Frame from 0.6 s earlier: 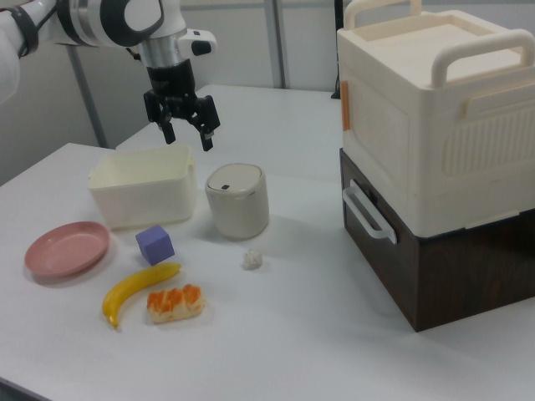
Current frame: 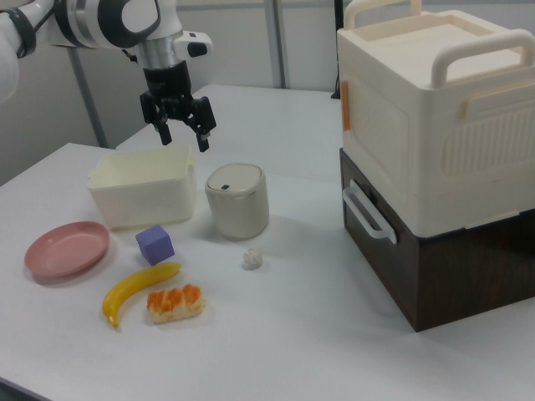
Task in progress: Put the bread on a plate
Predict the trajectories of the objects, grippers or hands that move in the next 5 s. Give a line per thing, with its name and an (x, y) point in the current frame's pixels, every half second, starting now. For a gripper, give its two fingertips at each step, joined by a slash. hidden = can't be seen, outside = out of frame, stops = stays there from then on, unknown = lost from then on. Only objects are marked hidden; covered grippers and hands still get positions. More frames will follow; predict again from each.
bread roll with orange topping: (176, 303) (176, 303) (176, 303) (176, 303) (176, 303) (176, 303) (176, 303) (176, 303) (176, 303) (171, 298) (133, 257)
gripper: (204, 151)/(170, 145) (204, 151)/(170, 145) (208, 152)/(174, 146) (208, 158)/(174, 152) (207, 169)/(173, 162) (205, 194)/(170, 189) (211, 239)/(180, 230) (192, 267)/(173, 249) (193, 292)/(179, 270) (190, 317)/(178, 297) (182, 296)/(181, 294)

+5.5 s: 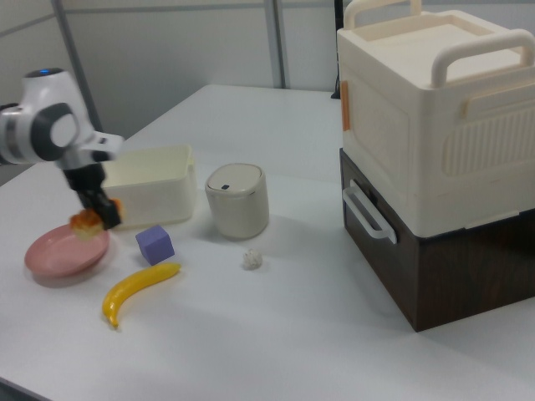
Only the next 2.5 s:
bread roll with orange topping: (96, 218) (86, 228) (76, 238) (72, 243) stops
gripper: (114, 234)/(109, 230) (85, 247)/(78, 242) (83, 248)/(67, 237) (104, 220)/(86, 212) (137, 183)/(113, 176) (194, 181)/(163, 170)

